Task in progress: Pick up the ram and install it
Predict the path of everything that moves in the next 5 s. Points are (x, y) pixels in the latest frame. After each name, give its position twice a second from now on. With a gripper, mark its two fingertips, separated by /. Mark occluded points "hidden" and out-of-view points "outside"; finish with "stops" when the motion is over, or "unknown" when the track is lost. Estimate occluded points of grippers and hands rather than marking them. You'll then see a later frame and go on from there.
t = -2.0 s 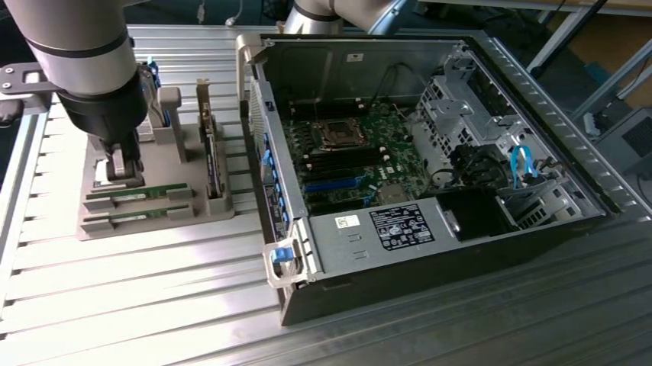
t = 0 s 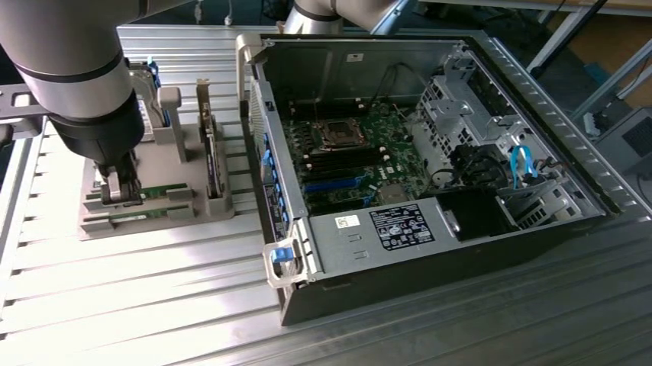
robot gripper: (130, 204)/(130, 196) (130, 205)/(130, 197) (133, 208)/(133, 200) (135, 211)/(135, 202) (137, 212)/(137, 204) (137, 214)/(137, 206) (138, 214)/(138, 206) (141, 214)/(141, 205) (144, 213)/(144, 205) stops

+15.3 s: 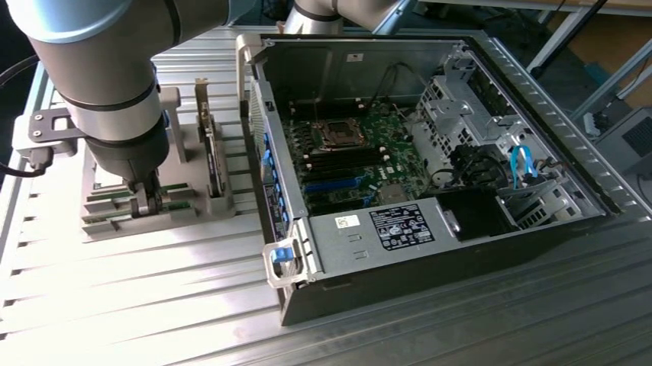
green RAM stick: (135, 211) (135, 210) (134, 208) (132, 205) (132, 204) (131, 202) (130, 199) (128, 197) (126, 194) (124, 191) (122, 187)
robot gripper: (151, 209)/(151, 206) (150, 208)/(150, 205) (149, 206)/(149, 203) (148, 203)/(148, 200) (147, 201)/(147, 198) (146, 199)/(146, 196) (145, 197)/(145, 194) (145, 194)/(145, 191) (143, 191)/(143, 188) (142, 188)/(142, 185) (140, 184)/(140, 181)

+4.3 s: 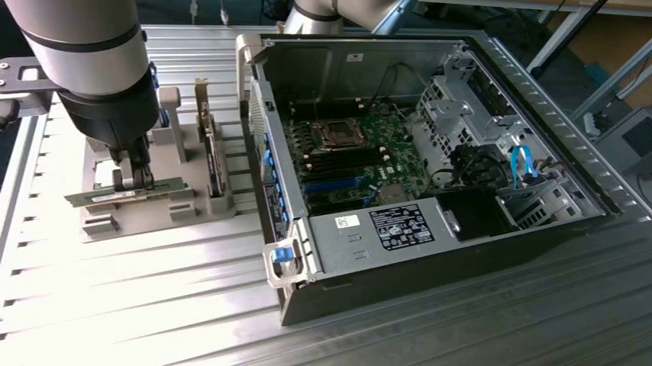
green RAM stick: (125, 192) (123, 189) (120, 185) (115, 177) (109, 167) (104, 159) (100, 152) (97, 145) (93, 140) (91, 136) (90, 135)
robot gripper: (143, 189)/(143, 186) (141, 186)/(141, 183) (139, 181)/(139, 178) (135, 173)/(135, 170) (130, 163)/(130, 160) (127, 154)/(127, 151) (124, 147)/(124, 144) (121, 140)/(121, 137) (118, 135)/(118, 132) (117, 131)/(117, 128) (115, 129)/(115, 126)

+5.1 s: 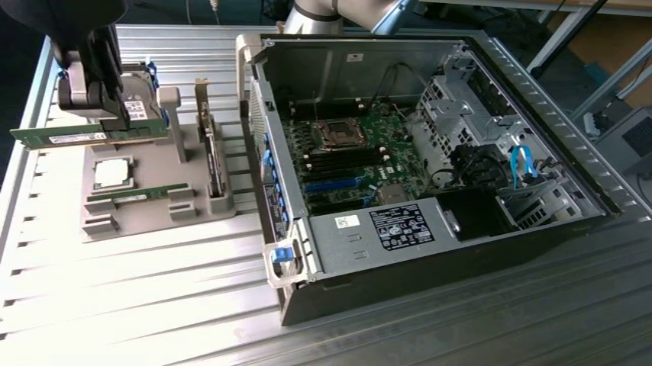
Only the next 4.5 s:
green RAM stick: (90, 134) (90, 134) (93, 133) (102, 133) (115, 131) (131, 131) (145, 130) (156, 129) (165, 128) (173, 127)
robot gripper: (115, 128)/(115, 125) (115, 128)/(115, 125) (120, 128)/(120, 125) (127, 128)/(127, 125) (140, 127)/(140, 124) (155, 126)/(155, 123) (168, 126)/(168, 123) (179, 125)/(179, 122) (188, 124)/(188, 121) (197, 123)/(197, 120)

